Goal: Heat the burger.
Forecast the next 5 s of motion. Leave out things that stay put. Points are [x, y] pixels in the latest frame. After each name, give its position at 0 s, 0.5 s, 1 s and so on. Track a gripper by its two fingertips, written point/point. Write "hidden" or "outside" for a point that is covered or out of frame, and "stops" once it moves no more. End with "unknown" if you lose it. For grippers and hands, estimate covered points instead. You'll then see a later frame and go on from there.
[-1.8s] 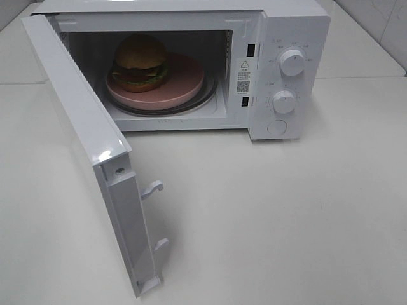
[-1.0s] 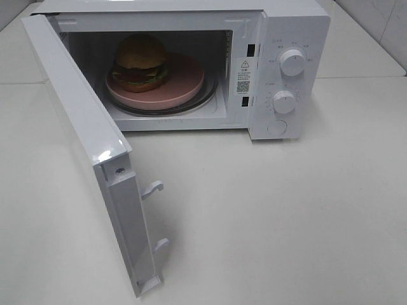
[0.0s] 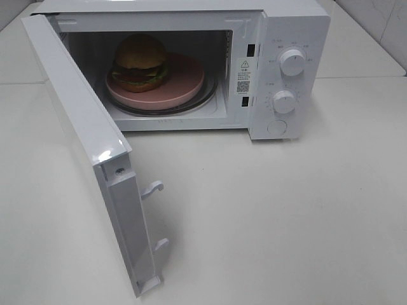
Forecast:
white microwave door: [88, 145] [88, 145] [88, 145] [88, 145] [88, 145] [88, 145] [88, 145] [88, 145] [89, 145] [104, 137] [135, 118]
left gripper: outside outside outside outside outside outside outside [5, 133]/[15, 166] [35, 123]/[37, 159] [62, 115]/[59, 152] [76, 111]/[74, 147]

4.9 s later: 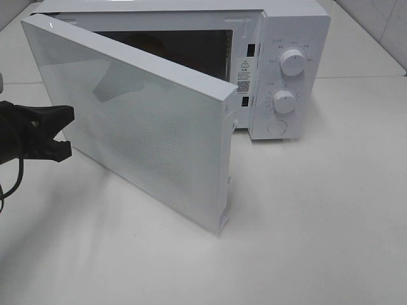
white microwave door: [134, 121] [140, 107] [147, 93] [150, 85] [151, 82] stops
left gripper: [72, 113]/[69, 150] [89, 101]/[91, 135] [106, 89]/[113, 119] [134, 84]/[145, 113] [169, 83]/[183, 113] [193, 79]/[210, 110] [202, 71]/[221, 101] [210, 63]/[232, 93] [218, 73]/[244, 110] [200, 126]/[203, 169] outside

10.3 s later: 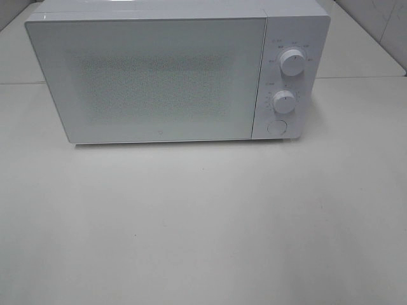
right gripper: outside outside outside [342, 110]/[394, 105] [305, 121]/[354, 117] [283, 108]/[330, 105] [274, 103]/[320, 101] [264, 99]/[309, 97] [264, 97]/[303, 96] [268, 99]/[300, 98] [273, 100]/[297, 100]

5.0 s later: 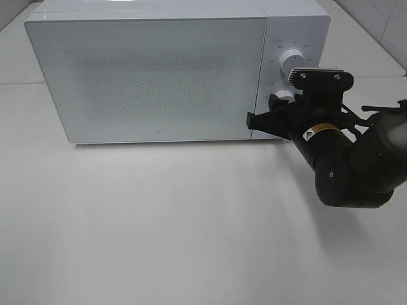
right gripper: [273, 100]/[297, 100] [273, 98]/[296, 102] [280, 92]/[285, 111] [286, 91]/[279, 114] [288, 91]/[277, 114] [288, 91]/[277, 114] [287, 89]/[274, 118] [286, 87]/[270, 122] [293, 86]/[277, 124] [310, 87]/[296, 130] [316, 79]/[320, 110]

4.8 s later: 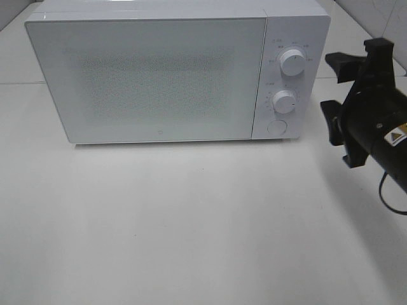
right gripper: [329, 58]/[324, 105] [297, 109]/[314, 117] [297, 154]/[325, 130] [396, 168]/[398, 140] outside outside outside outside outside outside outside

